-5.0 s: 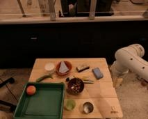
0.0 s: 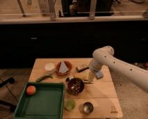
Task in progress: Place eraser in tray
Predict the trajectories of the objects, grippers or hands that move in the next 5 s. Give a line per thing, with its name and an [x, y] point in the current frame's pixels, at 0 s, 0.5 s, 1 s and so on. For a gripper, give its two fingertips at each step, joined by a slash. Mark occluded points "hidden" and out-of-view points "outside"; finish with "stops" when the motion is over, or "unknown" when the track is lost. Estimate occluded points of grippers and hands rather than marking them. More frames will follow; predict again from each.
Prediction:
robot's right gripper: [88, 81]/[87, 67] [86, 81]/[85, 67] [84, 81]/[84, 67] [84, 80]/[84, 67] [84, 81]/[84, 68] [84, 78]/[83, 65] [83, 76]/[82, 62] [83, 72]/[80, 60] [83, 70]/[80, 59] [84, 72]/[81, 61] [84, 73]/[82, 62]

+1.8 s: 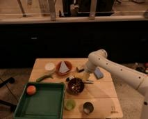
robot's right gripper: [83, 81]/[83, 68] [83, 80]/[84, 67] [84, 77]/[82, 63] [83, 73]/[80, 61] [82, 71]/[80, 59] [83, 72]/[81, 60] [84, 72]/[81, 61] [85, 74]/[82, 62] [85, 74]/[83, 63] [85, 72]/[84, 65] [86, 74]/[84, 63]

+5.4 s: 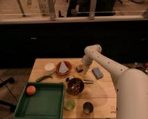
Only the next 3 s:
robot's right gripper: [83, 73]/[81, 62] [83, 72]/[80, 61] [82, 71]/[80, 63] [82, 69]/[81, 67] [81, 68]/[81, 68] [80, 68]/[80, 67] [80, 67]/[80, 65]

